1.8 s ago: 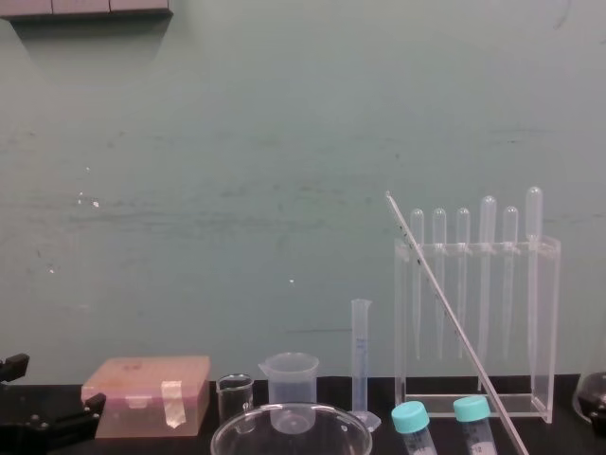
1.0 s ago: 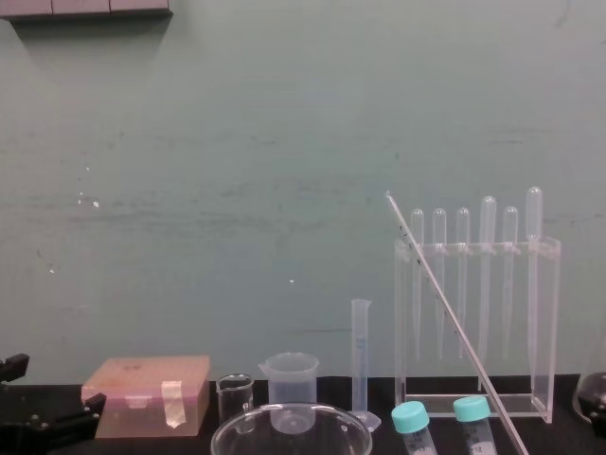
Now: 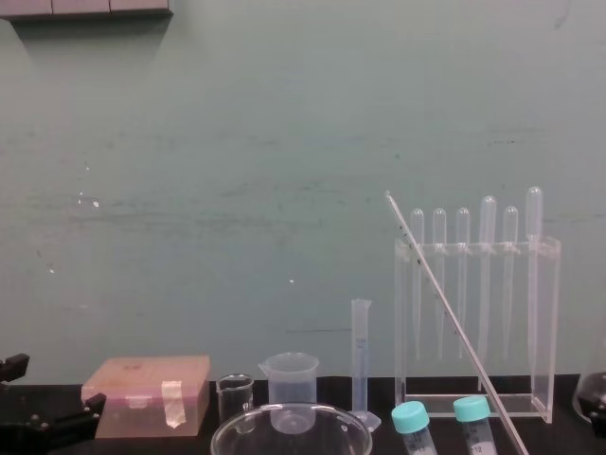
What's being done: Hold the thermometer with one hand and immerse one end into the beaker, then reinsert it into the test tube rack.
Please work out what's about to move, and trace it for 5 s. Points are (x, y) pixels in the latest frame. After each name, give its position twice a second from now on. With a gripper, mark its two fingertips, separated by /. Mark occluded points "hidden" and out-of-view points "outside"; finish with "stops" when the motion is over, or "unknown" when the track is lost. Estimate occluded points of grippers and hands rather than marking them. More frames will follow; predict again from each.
glass thermometer with red bulb: (470, 350) (470, 350) (470, 350) (470, 350) (470, 350) (470, 350) (470, 350) (469, 349) (469, 329) (496, 293) (506, 217)
right gripper: (580, 400)/(604, 391) (580, 380)/(604, 374) (514, 319)/(548, 307) (445, 273)/(488, 255) (386, 282)/(429, 264) (388, 280)/(423, 266) (391, 278)/(416, 268) (401, 275)/(411, 270) (407, 247)/(412, 244) (448, 195)/(454, 192) outside

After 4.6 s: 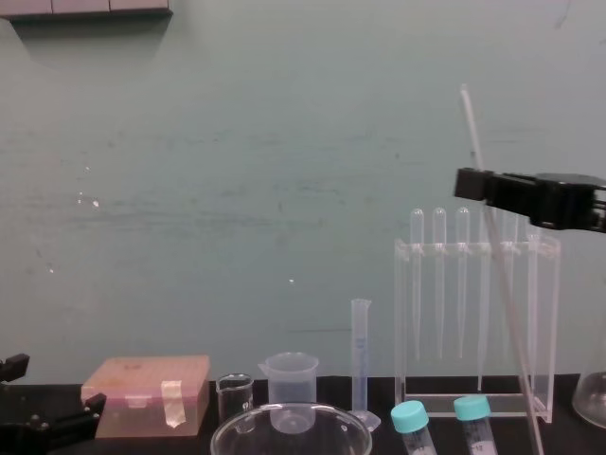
glass thermometer with red bulb: (503, 285) (507, 200) (512, 114) (492, 49) (370, 77) (281, 144) (266, 233) (264, 285) (265, 305) (266, 318) (267, 318)
right gripper: (458, 184)/(464, 181) outside outside outside outside outside (225, 102)/(231, 99) (225, 172)/(231, 168) (225, 196)/(232, 191) (226, 211)/(232, 206) (226, 211)/(233, 207)

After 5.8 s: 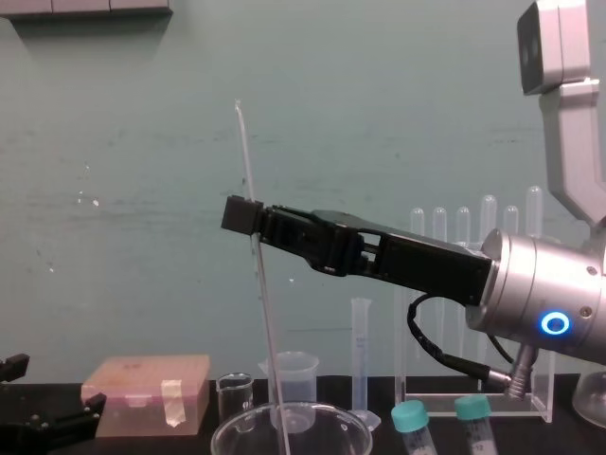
glass thermometer with red bulb: (268, 319) (269, 320) (269, 316) (268, 315) (269, 317) (269, 320) (270, 322) (269, 320) (276, 289) (299, 183) (378, 60)
right gripper: (225, 214)/(232, 209) (226, 216)/(233, 211) (225, 211)/(232, 207) (225, 211)/(232, 206) (225, 213)/(232, 208) (226, 216)/(233, 211) (227, 217)/(234, 213) (226, 216)/(232, 211) (233, 178)/(239, 174) (241, 140)/(246, 136) outside

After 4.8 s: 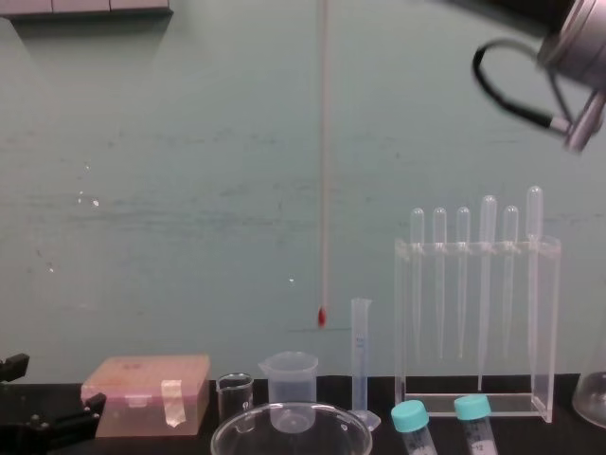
glass thermometer with red bulb: (324, 72) (458, 43) (539, 155) (563, 223) (551, 262) (540, 298) (539, 318) (533, 327) (512, 335) (491, 343) (474, 350)
right gripper: outside outside (541, 72)/(547, 70) (531, 102)/(538, 100) (516, 151)/(523, 149) (504, 197)/(510, 194) (501, 224)/(508, 220) (499, 233)/(509, 229) (513, 235)/(540, 227) (527, 236)/(571, 225) (544, 245)/(597, 233)

